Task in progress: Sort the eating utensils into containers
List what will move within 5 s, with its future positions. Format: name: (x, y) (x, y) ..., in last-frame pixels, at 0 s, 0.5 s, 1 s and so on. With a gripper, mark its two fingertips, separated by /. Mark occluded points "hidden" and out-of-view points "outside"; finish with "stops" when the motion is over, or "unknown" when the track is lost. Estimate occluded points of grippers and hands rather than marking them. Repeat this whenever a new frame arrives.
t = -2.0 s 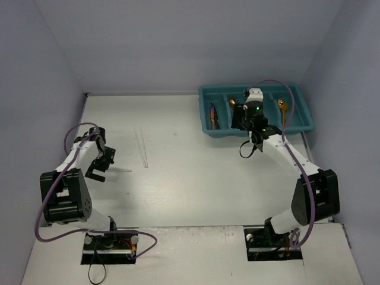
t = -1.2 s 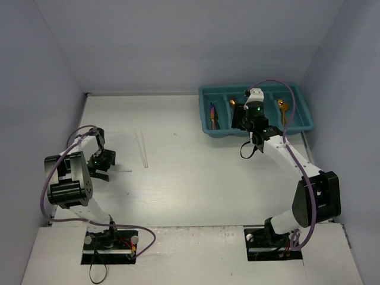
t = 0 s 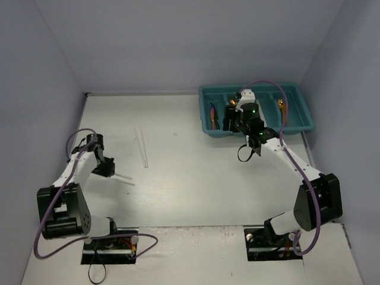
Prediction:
white chopstick: (110, 173) (133, 123) (157, 116) (165, 115) (204, 96) (230, 104) (258, 112) (262, 114) hidden hidden hidden
robot's left gripper: (112, 173)/(113, 172) (136, 128)/(137, 127) (162, 126)/(163, 126) (166, 127)/(168, 126) (130, 134)/(150, 130) (118, 147)/(138, 143) (122, 151)/(140, 147) (125, 151)/(141, 146) (131, 148)/(139, 145) (134, 151)/(139, 149) (134, 152)/(135, 152)
robot's right gripper: (223, 121)/(236, 120) (177, 145)/(188, 137) (161, 144)/(172, 135) (167, 140)/(168, 139) (208, 117)/(210, 117) (261, 108)/(263, 108) (260, 116)/(269, 115) (259, 96)/(273, 97) (250, 116)/(264, 117) (250, 116)/(263, 117) (243, 117)/(257, 117)

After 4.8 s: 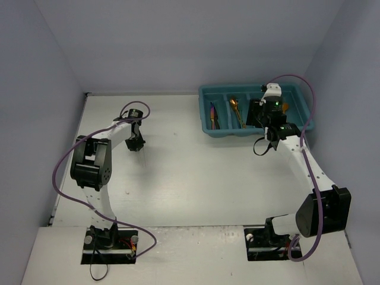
white chopstick: (138, 147) (133, 138) (138, 124) (145, 114) (162, 110) (212, 97) (254, 104) (260, 114) stops
robot's left gripper: (136, 151)/(138, 150) (129, 148)/(130, 147) (139, 127)/(141, 126) (148, 123)/(149, 122) (145, 128)/(154, 124) (123, 141)/(141, 135) (121, 153)/(140, 148) (122, 155)/(141, 149) (133, 149)/(145, 145) (139, 152)/(145, 150) (143, 150)/(144, 150)
robot's right gripper: (249, 116)/(263, 117) (220, 120)/(235, 117) (159, 143)/(171, 134) (145, 145)/(153, 139) (153, 139)/(155, 138) (216, 117)/(218, 117) (263, 110)/(265, 110) (261, 116)/(271, 116) (253, 96)/(267, 96) (246, 111)/(260, 111) (241, 112)/(254, 112)

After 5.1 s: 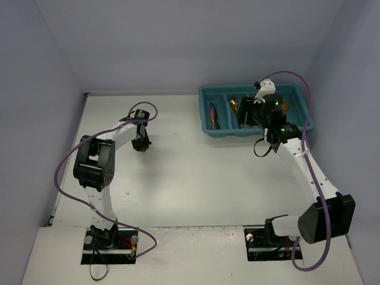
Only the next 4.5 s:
white chopstick: (144, 147) (152, 128) (162, 113) (186, 104) (210, 95) (240, 102) (259, 114) stops
robot's left gripper: (143, 150)/(144, 150) (149, 137)/(150, 136) (162, 124)/(163, 124) (166, 126)/(167, 125) (152, 134)/(165, 130) (109, 140)/(130, 136) (104, 148)/(126, 145) (101, 147)/(123, 144) (96, 149)/(120, 145) (92, 157)/(116, 153)
robot's right gripper: (237, 113)/(251, 112) (182, 140)/(195, 132) (160, 146)/(171, 138) (168, 138)/(170, 137) (181, 128)/(183, 127) (258, 102)/(260, 102) (258, 117)/(269, 117) (270, 94)/(295, 99) (290, 121)/(320, 130) (287, 140)/(316, 149)

